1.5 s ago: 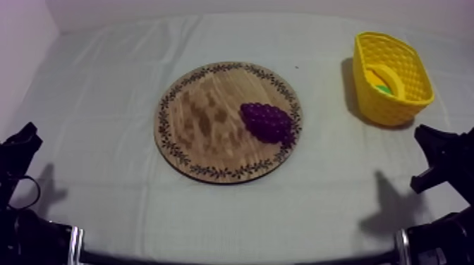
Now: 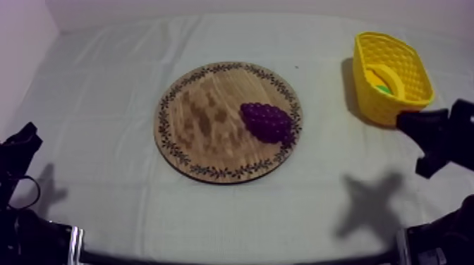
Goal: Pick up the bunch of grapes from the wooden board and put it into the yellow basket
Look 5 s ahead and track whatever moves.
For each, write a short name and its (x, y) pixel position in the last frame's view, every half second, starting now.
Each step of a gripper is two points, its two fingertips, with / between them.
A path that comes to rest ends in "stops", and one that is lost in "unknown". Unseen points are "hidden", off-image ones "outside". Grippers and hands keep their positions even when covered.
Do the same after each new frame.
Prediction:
purple bunch of grapes: (267, 123) (267, 123) (267, 123) (267, 123) (267, 123) (267, 123) (267, 123) (267, 123) (266, 120) (265, 110) (267, 88)
robot's right gripper: (403, 118)/(404, 118) (362, 51)/(362, 51) (309, 43)/(309, 43) (298, 53)/(298, 53) (290, 73)/(311, 50) (276, 92)/(314, 59) (264, 121)/(298, 88) (258, 133)/(290, 102) (256, 132)/(284, 105) (259, 126)/(280, 106) (257, 95)/(280, 74)

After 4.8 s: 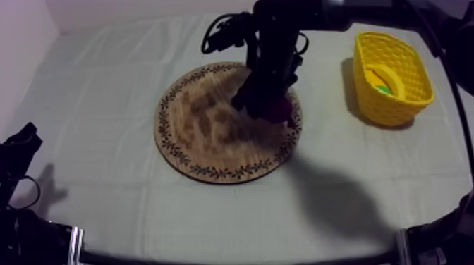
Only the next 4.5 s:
purple bunch of grapes: (264, 104) (270, 65) (304, 50) (358, 51) (412, 52) (409, 58) (387, 75) (379, 76) stops
robot's right gripper: (257, 112)/(279, 92) (257, 64)/(281, 42) (275, 51)/(299, 31) (353, 40)/(380, 33) (412, 52)/(437, 52) (397, 59)/(422, 59) (375, 74)/(401, 72) (379, 68)/(408, 66) (402, 68)/(415, 66) (418, 88)/(419, 88)

